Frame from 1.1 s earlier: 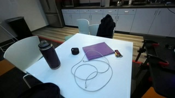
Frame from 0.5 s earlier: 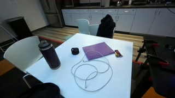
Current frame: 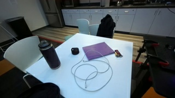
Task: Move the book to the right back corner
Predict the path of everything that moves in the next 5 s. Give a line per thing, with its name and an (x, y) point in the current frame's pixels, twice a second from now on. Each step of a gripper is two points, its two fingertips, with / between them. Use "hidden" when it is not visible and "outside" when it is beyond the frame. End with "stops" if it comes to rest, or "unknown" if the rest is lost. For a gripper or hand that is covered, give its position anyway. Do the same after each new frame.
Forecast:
gripper: (129, 3)/(130, 5) (121, 18)/(121, 21) (120, 22)/(117, 24) (112, 36)/(106, 38) (109, 44)/(102, 46) (107, 47)/(100, 49) (105, 47)/(98, 49) (103, 43)/(96, 45) (101, 42)/(94, 43) (105, 39)/(98, 41) (104, 44)/(102, 44)

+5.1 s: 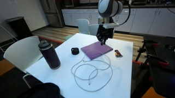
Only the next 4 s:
purple book: (97, 50) (96, 50) (95, 50) (93, 47) (92, 45) (90, 43) (87, 41) stops
gripper: (104, 45)/(102, 45) (101, 49)/(101, 49) (98, 50)/(97, 50) (95, 48)/(95, 48) (94, 45)/(94, 45) (92, 43)/(92, 43) (89, 41)/(89, 41) (88, 40)/(88, 40) (93, 34)/(93, 34)

